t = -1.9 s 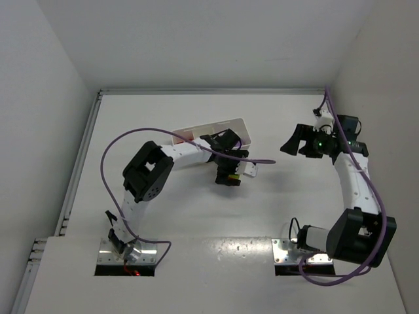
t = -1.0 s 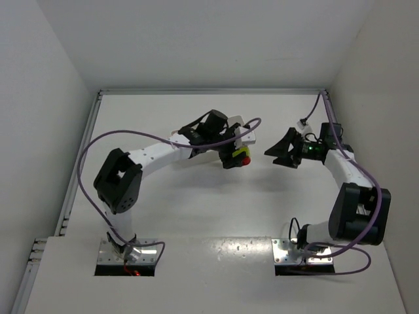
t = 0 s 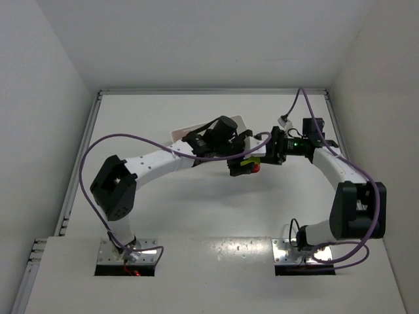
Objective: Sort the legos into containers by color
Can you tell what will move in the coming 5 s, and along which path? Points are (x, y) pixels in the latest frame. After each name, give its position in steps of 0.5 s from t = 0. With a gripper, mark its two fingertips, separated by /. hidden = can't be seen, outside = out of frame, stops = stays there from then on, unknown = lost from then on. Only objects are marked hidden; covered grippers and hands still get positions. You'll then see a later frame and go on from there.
red rounded lego: (254, 168) (254, 170) (251, 170) (245, 147) (239, 129) (236, 130) (236, 132) (238, 133) (237, 137) (224, 142) (208, 136)
long lime green lego: (249, 162) (249, 164) (249, 164) (245, 141) (238, 123) (235, 124) (233, 125) (234, 126) (234, 131) (221, 136) (205, 130)
lime green lego: (253, 159) (252, 160) (250, 160) (245, 136) (240, 117) (237, 119) (236, 120) (237, 121) (237, 124) (224, 130) (208, 124)
purple lego with pinkish printed face: hidden hidden (249, 154) (246, 130) (241, 112) (238, 113) (236, 113) (237, 112) (241, 111) (247, 111) (237, 126)
robot's left gripper: (250, 151)/(251, 172) (250, 152)/(251, 173) (233, 151)/(241, 175) (208, 130)/(221, 139) (219, 131)/(224, 131) (226, 134)/(230, 133) (234, 132)/(235, 132) (236, 133)/(236, 133) (236, 137)/(237, 138) (216, 137)/(219, 140) (201, 133)/(205, 136)
robot's right gripper: (251, 154)/(256, 159) (250, 156)/(252, 159) (250, 156)/(253, 158) (248, 130)/(250, 131) (242, 116)/(244, 118) (240, 116)/(242, 118) (237, 116)/(239, 118) (239, 115)/(240, 117) (245, 112)/(246, 114) (247, 113)/(249, 115) (240, 130)/(244, 132)

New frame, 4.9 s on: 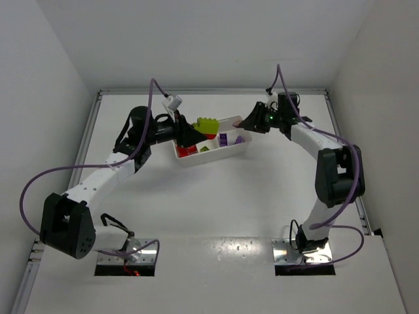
red rounded lego: (208, 135) (207, 140) (216, 146) (221, 150) (223, 152) (222, 155) (215, 157) (203, 148) (195, 143) (191, 140) (195, 148)
long lime green lego: (205, 130) (204, 134) (215, 139) (220, 144) (222, 147) (221, 148) (214, 150) (201, 141) (193, 136) (188, 134) (193, 141)
lime green lego: (208, 123) (208, 128) (219, 134) (224, 138) (226, 141) (228, 136) (234, 120) (226, 119) (215, 128) (203, 138) (199, 141)
purple lego with pinkish printed face: (238, 124) (229, 135) (233, 133) (233, 133) (233, 133) (233, 133) (233, 133) (233, 133) (233, 133) (233, 133) hidden
robot's left gripper: (203, 132)/(206, 136) (201, 136)/(205, 139) (213, 143)/(214, 146) (220, 147)/(219, 150) (221, 149)/(220, 152) (219, 152)/(219, 155) (214, 155)/(214, 159) (199, 145)/(201, 148) (187, 139)/(190, 142) (185, 138)/(188, 140) (190, 147)/(192, 149)
robot's right gripper: (240, 126)/(244, 127) (231, 128)/(243, 132) (230, 131)/(232, 131) (228, 141)/(228, 139) (225, 144)/(225, 143) (226, 139)/(227, 139) (233, 119)/(234, 122) (224, 117)/(225, 120) (209, 125)/(212, 126) (203, 134)/(214, 137) (204, 138)/(208, 133)

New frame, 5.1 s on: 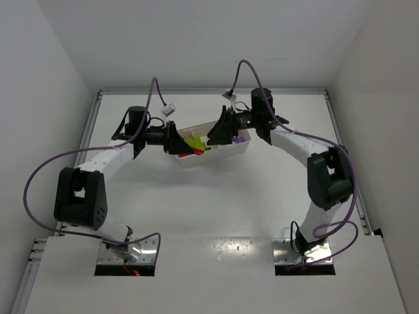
red rounded lego: (197, 151) (204, 155) (206, 158) (205, 158) (205, 161) (202, 174) (197, 175) (189, 164) (187, 154) (186, 142) (183, 141)
long lime green lego: (194, 144) (202, 146) (204, 148) (204, 148) (205, 149) (220, 157) (222, 151) (209, 137) (206, 141) stops
robot's left gripper: (193, 149)/(194, 151) (203, 156)/(203, 157) (204, 156)/(203, 156) (204, 157)/(203, 158) (203, 159)/(202, 160) (200, 174)/(200, 175) (193, 172)/(194, 176) (183, 161)/(186, 165) (182, 155)/(185, 158) (178, 139)/(183, 138) (175, 141)/(185, 136)
robot's right gripper: (207, 143)/(207, 136) (207, 147)/(206, 141) (207, 147)/(207, 142) (204, 152)/(205, 151) (204, 153)/(204, 153) (219, 160)/(220, 159) (220, 149)/(220, 150) (206, 133)/(208, 135) (200, 133)/(204, 136) (215, 139)/(220, 138) (226, 140)/(232, 139)

